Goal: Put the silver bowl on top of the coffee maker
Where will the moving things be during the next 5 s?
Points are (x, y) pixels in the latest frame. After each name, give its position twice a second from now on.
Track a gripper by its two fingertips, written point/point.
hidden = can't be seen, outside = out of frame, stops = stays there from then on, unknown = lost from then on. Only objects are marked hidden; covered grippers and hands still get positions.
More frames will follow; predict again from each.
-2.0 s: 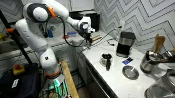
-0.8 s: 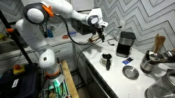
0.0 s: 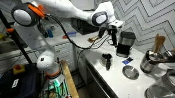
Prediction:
gripper: (117, 47)/(116, 42) (118, 50)/(118, 44) (123, 63)/(125, 56) (125, 68)/(126, 59) (125, 69)/(126, 60) (124, 77)/(125, 68) (126, 80)/(126, 70) (127, 81)/(127, 71) (127, 81)/(128, 73) (127, 80)/(128, 74) (128, 79)/(128, 75)

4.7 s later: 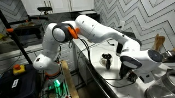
silver bowl: (131, 72) (131, 72) (131, 72) (131, 70) (131, 68) (131, 60) (130, 47) (128, 37) (128, 36) (128, 35) (129, 34)
gripper: (127, 80)/(128, 74) (128, 79)/(128, 75) (127, 78)/(128, 76) (129, 76)/(129, 75) (129, 73)/(130, 73) (128, 67)/(128, 67) (127, 55)/(127, 54) (124, 44)/(124, 44) (122, 37)/(122, 37) (127, 37)/(127, 37) (127, 36)/(127, 36)

